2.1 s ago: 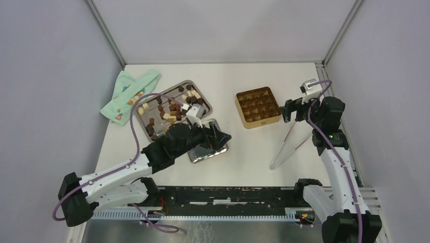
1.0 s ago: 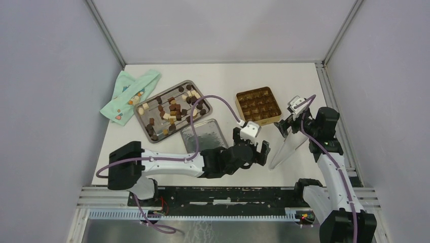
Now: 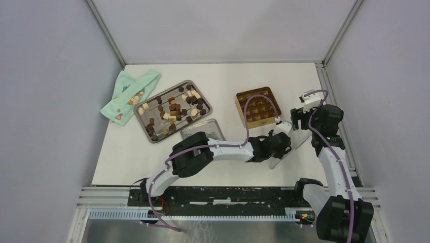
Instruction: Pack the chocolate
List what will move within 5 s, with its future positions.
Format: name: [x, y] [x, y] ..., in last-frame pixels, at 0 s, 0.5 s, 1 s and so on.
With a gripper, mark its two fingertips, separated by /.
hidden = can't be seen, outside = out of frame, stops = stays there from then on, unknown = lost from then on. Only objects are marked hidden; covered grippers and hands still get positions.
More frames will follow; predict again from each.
slotted metal tongs with white handle: [290, 144] [280, 146] [270, 148] [248, 145] [246, 132] [245, 119] [244, 108] [248, 110] [251, 113] [250, 116] [249, 119]
robot's left gripper: [277, 147]/[284, 150] [277, 148]/[277, 148] [259, 153]/[259, 153] [234, 155]/[234, 155] [235, 128]/[235, 128] [241, 121]/[241, 121] [241, 126]/[241, 126] [247, 127]/[247, 127] [228, 131]/[233, 138] [224, 135]/[227, 152] [246, 132]/[251, 144]
robot's right gripper: [291, 117]/[307, 111] [290, 117]/[307, 110] [277, 120]/[291, 107] [271, 130]/[275, 107] [262, 143]/[263, 123] [252, 134]/[252, 120] [249, 119]/[247, 109] [240, 112]/[239, 111] [242, 113]/[242, 113] [240, 118]/[240, 118] [240, 120]/[240, 120]

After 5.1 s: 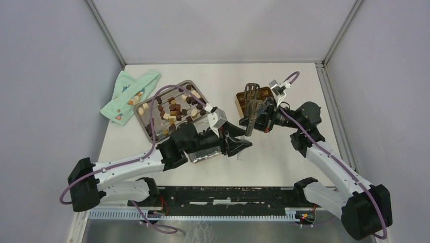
slotted metal tongs with white handle: [249, 119] [245, 121] [239, 120] [224, 108] [235, 99] [238, 103] [237, 106] [237, 108] [237, 111] stops
robot's left gripper: [248, 132]/[252, 143] [257, 146]/[257, 146] [247, 140]/[247, 140] [240, 127]/[240, 127] [253, 120]/[253, 120] [256, 119]/[256, 119] [249, 101]/[250, 107] [250, 107]/[250, 107] [245, 110]/[245, 110] [245, 108]/[245, 108] [244, 106]/[244, 110]
robot's right gripper: [239, 121]/[239, 121] [240, 120]/[240, 120] [248, 123]/[249, 110] [248, 141]/[248, 124] [242, 143]/[241, 129] [240, 134]/[240, 128] [241, 135]/[240, 129] [240, 137]/[238, 126] [239, 134]/[235, 122] [236, 130]/[235, 120] [236, 129]/[235, 121]

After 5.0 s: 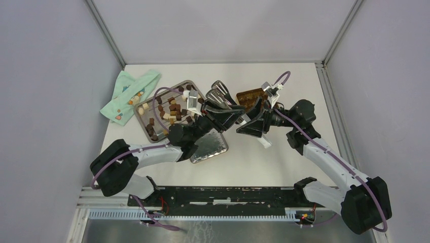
slotted metal tongs with white handle: [236, 112] [238, 111] [246, 109] [242, 113] [239, 117] [238, 118] [238, 119] [237, 119] [236, 118] [235, 116] [236, 114]
robot's left gripper: [244, 106]/[244, 110] [235, 110]/[236, 117] [201, 130]/[207, 134] [201, 142]/[211, 149] [229, 120]/[235, 132] [236, 112]/[240, 125] [241, 114]/[241, 119] [240, 113]/[241, 115] [238, 110]/[239, 112] [237, 109]/[240, 115] [233, 110]/[235, 121]
robot's right gripper: [236, 129]/[235, 121] [238, 128]/[237, 120] [243, 122]/[246, 114] [244, 126]/[246, 120] [240, 133]/[239, 127] [239, 135]/[237, 130] [239, 136]/[237, 131] [238, 135]/[237, 128] stops

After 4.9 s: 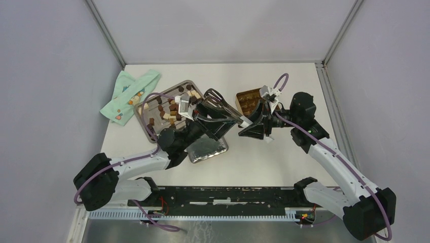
slotted metal tongs with white handle: [234, 115] [239, 112] [242, 111] [242, 112] [241, 112] [238, 104] [232, 105] [225, 110] [218, 115] stops
robot's left gripper: [235, 109]/[237, 119] [209, 119]/[215, 131] [196, 132]/[209, 137] [210, 133]/[221, 142] [199, 125]/[214, 130] [182, 119]/[201, 123] [157, 124]/[175, 123] stops
robot's right gripper: [239, 133]/[238, 125] [242, 129]/[242, 124] [244, 128]/[244, 122] [243, 126]/[243, 125] [243, 129]/[244, 123] [242, 117]/[245, 111] [232, 116]/[234, 109] [229, 117]/[231, 111] [226, 120]/[228, 113] stops

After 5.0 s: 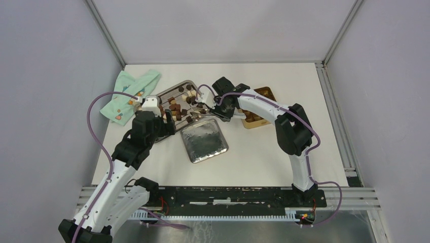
slotted metal tongs with white handle: [217, 115] [224, 109] [231, 104] [249, 97] [259, 101] [261, 102] [261, 102] [255, 103] [239, 107] [227, 104] [225, 105]
white chocolate piece: [195, 113] [200, 105] [206, 97] [224, 87] [237, 90] [240, 94] [240, 97] [241, 99] hidden hidden hidden
robot's right gripper: [224, 120]/[225, 115] [224, 120]/[225, 114] [222, 116]/[224, 111] [258, 106]/[261, 101] [264, 111]/[267, 107] [264, 112]/[268, 108] [264, 112]/[268, 108] [263, 111]/[267, 106] [246, 117]/[249, 111] [232, 110]/[234, 105] [232, 112]/[234, 107]

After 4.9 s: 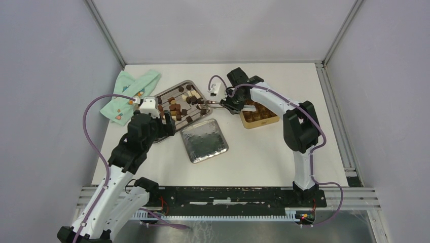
slotted metal tongs with white handle: [225, 105] [225, 105] [224, 104] [223, 105] [220, 106] [220, 105] [234, 99] [249, 99] [263, 100] [269, 101] [269, 101]
dark chocolate piece: [200, 107] [200, 107] [200, 107] [200, 107] [198, 105] [198, 105] [209, 95] [225, 91] [242, 90] [249, 90] [249, 93]
robot's right gripper: [232, 113]/[234, 107] [232, 113]/[233, 108] [230, 111]/[232, 105] [229, 113]/[231, 107] [227, 114]/[228, 109] [226, 113]/[227, 109] [233, 108]/[235, 104] [270, 111]/[273, 108] stops

